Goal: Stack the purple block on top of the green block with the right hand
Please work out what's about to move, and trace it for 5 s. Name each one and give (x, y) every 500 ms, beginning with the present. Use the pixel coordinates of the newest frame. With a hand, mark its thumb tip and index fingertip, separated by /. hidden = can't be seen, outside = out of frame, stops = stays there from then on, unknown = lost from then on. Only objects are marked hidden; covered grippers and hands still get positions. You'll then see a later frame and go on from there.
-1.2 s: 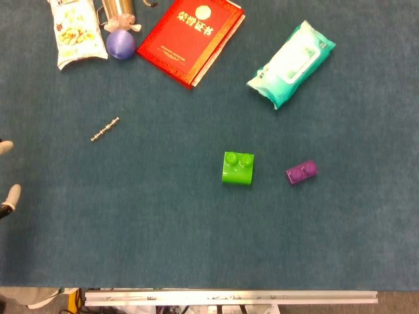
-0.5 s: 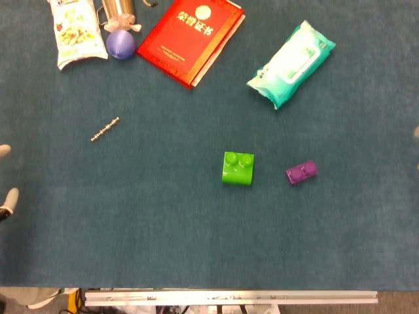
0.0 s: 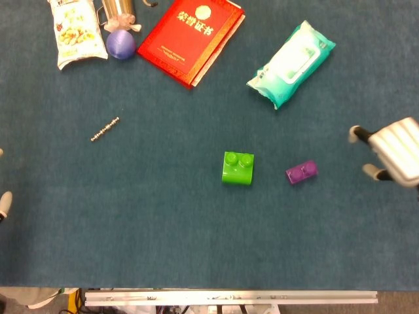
purple block: (302, 172) (302, 172) (302, 172) (299, 170) (282, 173) (266, 171) (264, 157) (258, 149) (245, 152) stops
green block: (238, 168) (238, 168) (238, 168) (238, 168) (238, 168) (238, 167) (241, 164) (244, 162) stops
right robot hand: (365, 168)/(352, 139) (333, 179)/(318, 154) (317, 180)/(304, 159) (307, 178)/(298, 160) (290, 180)/(282, 163) (275, 179)/(266, 161) (272, 165)/(265, 148) (267, 157)/(260, 140) (255, 160)/(246, 143) (254, 158)/(243, 143) (254, 158)/(242, 143)

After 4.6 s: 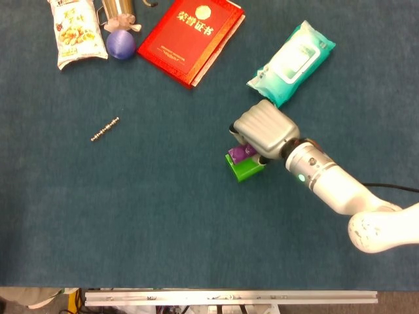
right robot hand: (254, 158)/(243, 143) (254, 158)/(242, 143) (254, 159)/(241, 144) (253, 160)/(240, 145) (253, 162)/(240, 147) (254, 164)/(241, 149) (257, 166)/(239, 147) (267, 160)/(240, 128) (319, 143)/(296, 99) (378, 132)/(368, 92) outside

